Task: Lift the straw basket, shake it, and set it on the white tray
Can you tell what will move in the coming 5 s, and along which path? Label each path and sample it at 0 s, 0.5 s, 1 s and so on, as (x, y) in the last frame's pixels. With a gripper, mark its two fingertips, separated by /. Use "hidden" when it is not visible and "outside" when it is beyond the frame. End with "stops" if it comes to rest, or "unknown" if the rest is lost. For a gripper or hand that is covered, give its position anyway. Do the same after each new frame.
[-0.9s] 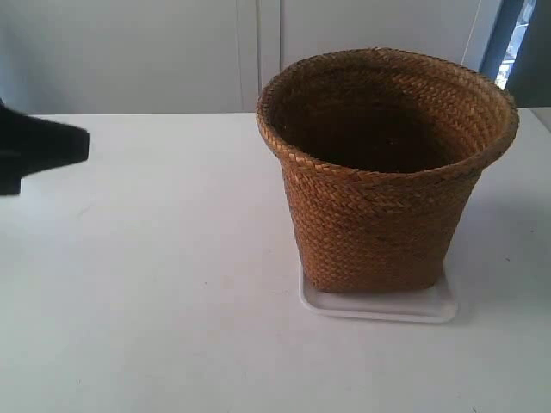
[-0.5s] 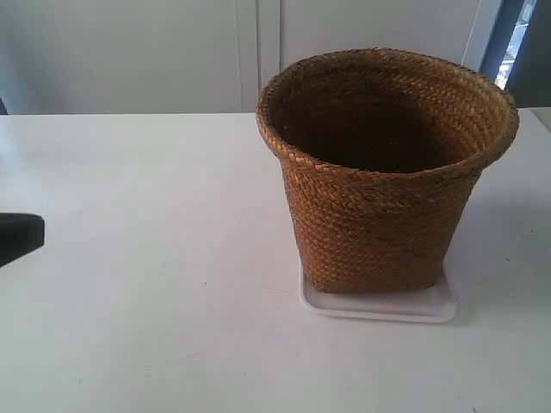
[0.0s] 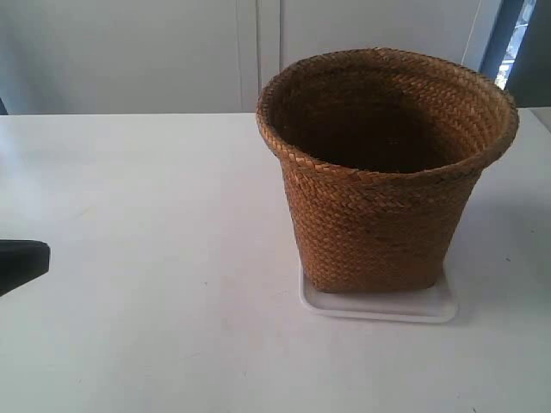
robot's left gripper: (44, 248)/(47, 249) (44, 248)/(47, 249) outside outside outside stops

